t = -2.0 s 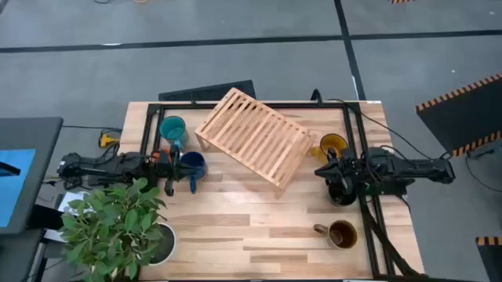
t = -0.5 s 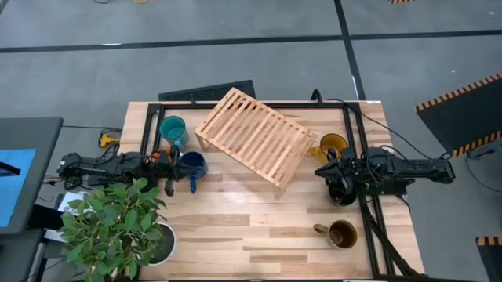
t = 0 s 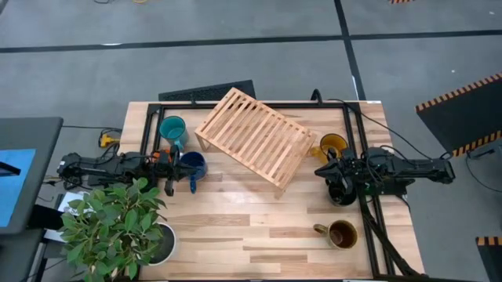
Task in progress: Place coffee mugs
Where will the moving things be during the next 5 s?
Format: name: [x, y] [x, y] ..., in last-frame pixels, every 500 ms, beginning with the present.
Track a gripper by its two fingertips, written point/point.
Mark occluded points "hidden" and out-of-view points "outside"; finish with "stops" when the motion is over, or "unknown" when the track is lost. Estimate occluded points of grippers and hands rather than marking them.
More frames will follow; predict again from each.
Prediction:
robot's right gripper: [315, 174]/[315, 173] [315, 174]/[315, 173] [315, 174]/[315, 173] [315, 174]/[315, 173] [315, 174]/[315, 173] [315, 173]/[314, 171] [347, 126]/[346, 126] [321, 122]/[325, 122] [338, 144]/[349, 147] [341, 149]/[352, 152] [344, 148]/[346, 148]

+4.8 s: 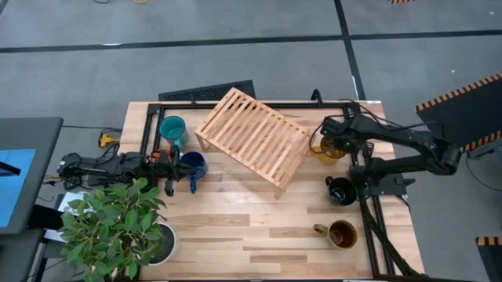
yellow mug: [330, 149] [338, 141] [317, 129] [296, 118] [292, 126] [290, 131] stops
robot's right gripper: [344, 149]/[349, 151] [355, 142]/[356, 142] [355, 117]/[356, 118] [308, 113]/[309, 113] [305, 120]/[306, 119] [299, 125]/[300, 124] [294, 121]/[295, 120] [295, 122]/[297, 120] [295, 121]/[298, 120] [294, 121]/[303, 116] [312, 126]/[321, 121]

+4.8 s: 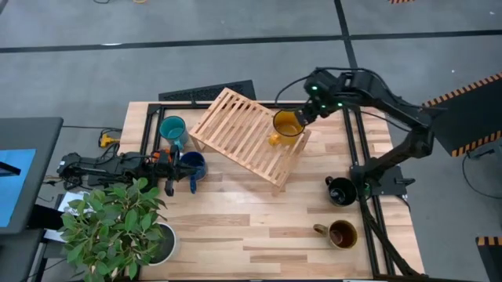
black mug: [341, 191] [341, 191] [341, 191] [341, 191] [341, 191] [343, 188] [333, 184] [291, 173] [274, 161] stops
robot's right gripper: [301, 118]/[310, 113] [317, 149]/[325, 142] [327, 195]/[336, 190] [327, 199]/[337, 194] [327, 197]/[334, 191] [334, 195]/[337, 193] [326, 198]/[327, 197] [288, 191]/[289, 189] [272, 174]/[273, 173] [271, 170]/[273, 168] [270, 170]/[274, 165]

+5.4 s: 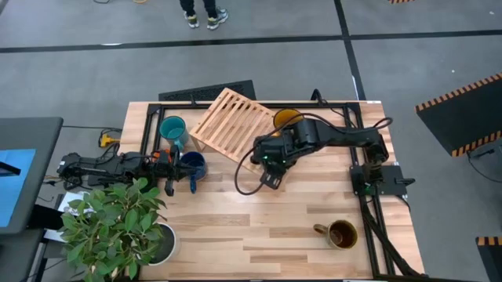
brown and teal mug: [340, 234] [340, 234] [340, 234] [340, 234] [340, 234] [333, 234] [324, 234] [320, 235] [319, 239] [319, 239] [308, 239]
robot's right gripper: [271, 173]/[276, 163] [278, 168]/[282, 156] [317, 188]/[319, 183] [345, 230]/[345, 230] [340, 239]/[340, 239] [325, 233]/[325, 233] [314, 229]/[314, 229] [308, 229]/[308, 228] [302, 224]/[302, 224] [313, 217]/[313, 217] [347, 237]/[348, 236]

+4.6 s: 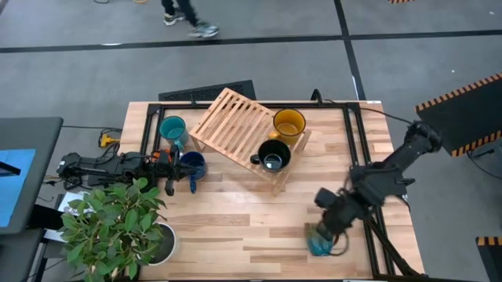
brown and teal mug: [319, 239] [306, 239] [292, 238] [276, 237] [256, 235] [236, 232] [227, 231] stops
robot's left gripper: [197, 169]/[197, 169] [197, 169]/[197, 169] [197, 169]/[197, 169] [197, 169]/[197, 169] [197, 169]/[197, 169] [197, 164]/[197, 164] [203, 177]/[202, 179] [209, 204]/[204, 212] [214, 220]/[209, 227] [214, 225]/[209, 232] [217, 226]/[213, 231]
robot's right gripper: [323, 221]/[324, 221] [344, 241]/[346, 239] [320, 241]/[323, 238] [281, 235]/[282, 234] [239, 231]/[241, 229] [267, 228]/[268, 226] [301, 241]/[303, 239] [292, 242]/[293, 240] [288, 237]/[290, 235] stops

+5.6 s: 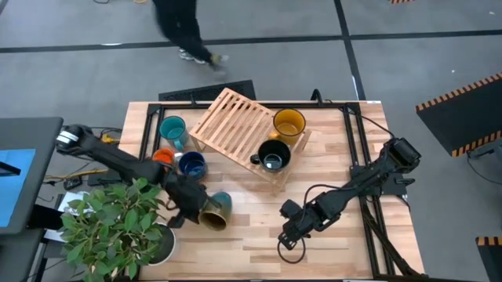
brown and teal mug: [215, 211] [231, 173] [246, 135] [256, 110] [256, 107] [259, 102] [253, 74] [239, 77] [252, 100] [256, 108] [257, 111]
robot's left gripper: [202, 220]/[201, 221] [211, 159]/[211, 160] [241, 131]/[241, 131] [250, 128]/[250, 128] [254, 123]/[254, 122] [257, 116]/[257, 116] [257, 86]/[257, 86] [252, 97]/[252, 97] [257, 114]/[257, 114] [265, 122]/[265, 121] [266, 124]/[266, 122]
robot's right gripper: [288, 233]/[290, 231] [286, 232]/[288, 230] [285, 234]/[286, 232] [281, 232]/[283, 230] [280, 230]/[281, 228] [279, 228]/[280, 226] [276, 226]/[277, 225] [271, 222]/[272, 220] stops

